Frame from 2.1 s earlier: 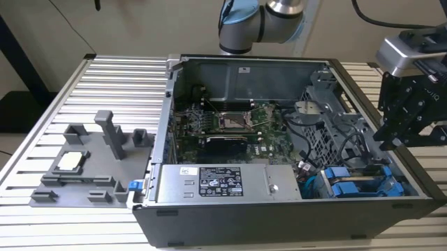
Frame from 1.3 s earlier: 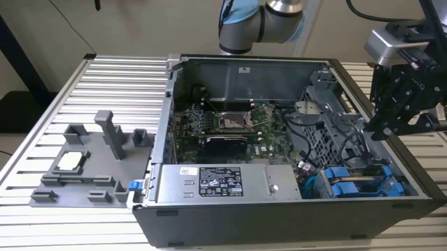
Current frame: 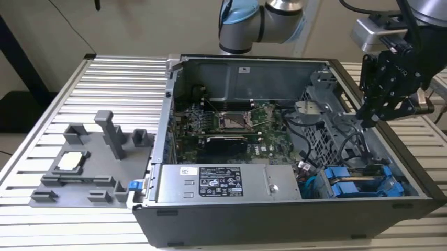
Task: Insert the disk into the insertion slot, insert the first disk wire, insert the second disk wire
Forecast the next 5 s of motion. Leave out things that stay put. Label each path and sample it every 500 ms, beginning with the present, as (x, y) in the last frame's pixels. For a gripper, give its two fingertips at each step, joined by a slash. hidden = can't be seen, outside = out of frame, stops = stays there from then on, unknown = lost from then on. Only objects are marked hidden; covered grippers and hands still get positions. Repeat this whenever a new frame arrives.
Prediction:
gripper: (362, 117)/(367, 124) (362, 117)/(367, 124) (357, 117)/(362, 124) (350, 117)/(355, 124) (344, 117)/(348, 124) (339, 117)/(344, 124) (335, 116)/(339, 123) (324, 115)/(329, 122) (321, 117)/(325, 124) (319, 118)/(324, 125) (316, 119)/(321, 126)

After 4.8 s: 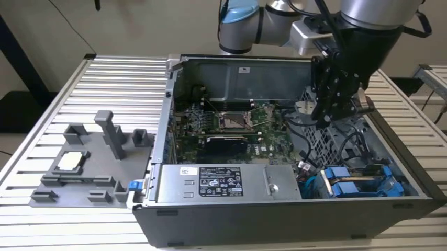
black disk cable: (299, 123) (299, 123) (299, 123) (299, 123) (299, 123) (299, 123) (299, 123) (300, 124) (304, 126) (308, 128) (311, 129)
gripper: (318, 119)/(322, 126) (315, 120)/(320, 127) (315, 121)/(319, 128) (314, 121)/(319, 128) (316, 123)/(318, 126) (316, 123)/(317, 126) (316, 123)/(317, 125) (317, 124)/(319, 126) (321, 127)/(323, 130) (327, 133)/(329, 135) (334, 138)/(336, 141)

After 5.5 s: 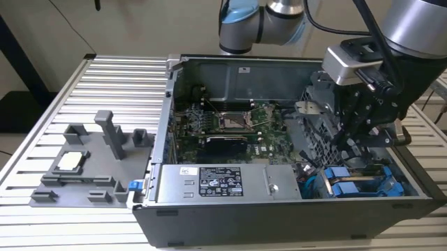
black disk cable: (315, 131) (319, 134) (324, 137) (326, 139) (327, 139) (326, 138) (328, 138) (330, 138) (332, 139) stops
gripper: (341, 144)/(343, 147) (348, 150)/(350, 153) (355, 157)/(358, 160) (360, 160)/(362, 163) (359, 158)/(361, 161) (357, 155)/(359, 158) (356, 153)/(357, 157) (356, 154)/(357, 157) (358, 158)/(360, 161) stops

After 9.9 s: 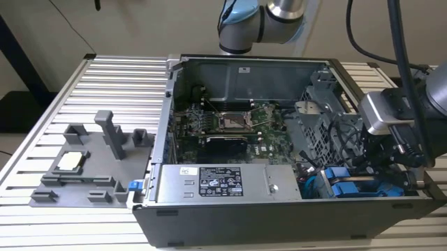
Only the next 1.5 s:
gripper: (361, 165)/(362, 168) (360, 162)/(363, 170) (363, 159)/(366, 167) (368, 153)/(371, 161)

